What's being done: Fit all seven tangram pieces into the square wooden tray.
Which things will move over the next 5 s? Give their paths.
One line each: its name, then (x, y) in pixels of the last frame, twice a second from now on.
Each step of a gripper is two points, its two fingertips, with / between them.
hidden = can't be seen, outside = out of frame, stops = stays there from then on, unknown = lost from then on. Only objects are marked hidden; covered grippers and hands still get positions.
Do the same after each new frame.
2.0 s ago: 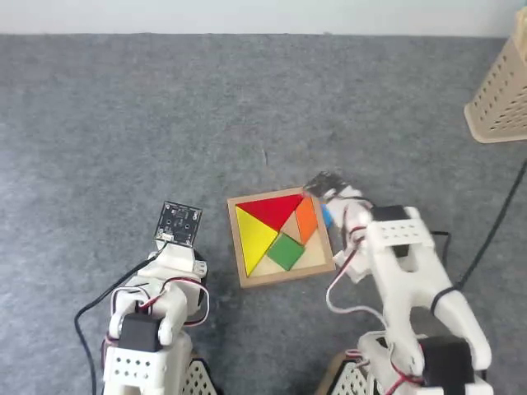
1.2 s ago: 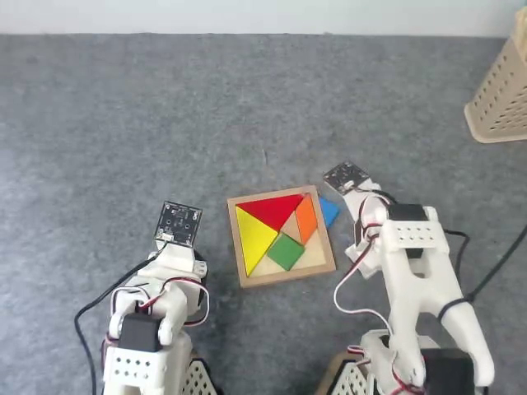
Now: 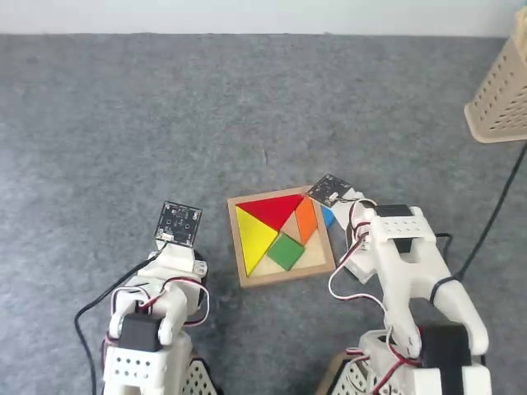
purple triangle piece: hidden hidden (313, 236) (306, 254) (308, 257) (310, 258) (310, 258) (310, 258) (310, 255) stops
right gripper: (357, 252)/(372, 238) (358, 228)/(373, 212) (317, 245)/(321, 225) (310, 261)/(301, 243) (313, 264)/(303, 246) (312, 260)/(306, 238) (311, 224)/(321, 209) (305, 247)/(315, 237) (307, 252)/(315, 243) (329, 217)/(339, 210) (334, 202)/(346, 195)

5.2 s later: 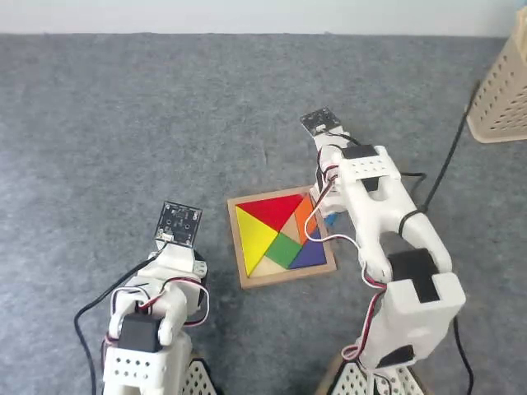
blue triangle piece: (330, 211) (329, 211) (338, 208) (351, 202) stops
right gripper: (329, 207)/(340, 199) (324, 209)/(338, 200) (333, 206)/(346, 198) (343, 202)/(359, 194) (339, 204)/(359, 194) (341, 206)/(360, 195) stops

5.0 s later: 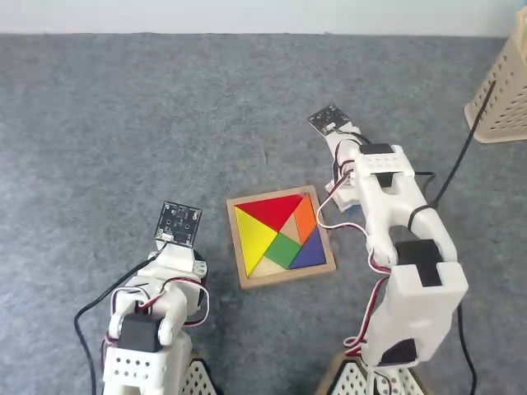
right gripper: (344, 207)/(358, 195) (321, 214)/(334, 201) (285, 239)/(296, 225) (275, 254)/(283, 237) (273, 256)/(280, 239) (273, 252)/(280, 235) (267, 270)/(269, 252) (265, 274)/(266, 255) (263, 274)/(264, 255) (266, 272)/(268, 253) (288, 256)/(295, 241)

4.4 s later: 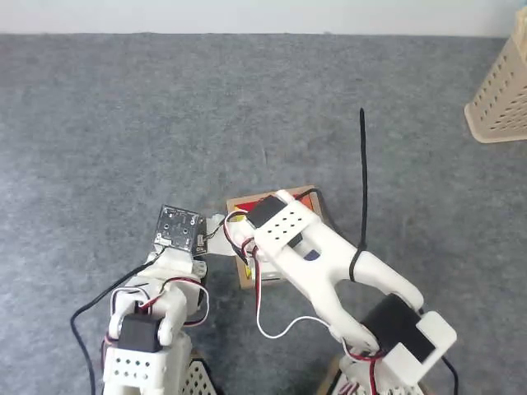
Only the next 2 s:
right gripper: (262, 275)/(263, 255) (284, 259)/(290, 243) (306, 244)/(317, 231) (333, 244)/(345, 235) (364, 255)/(373, 251)

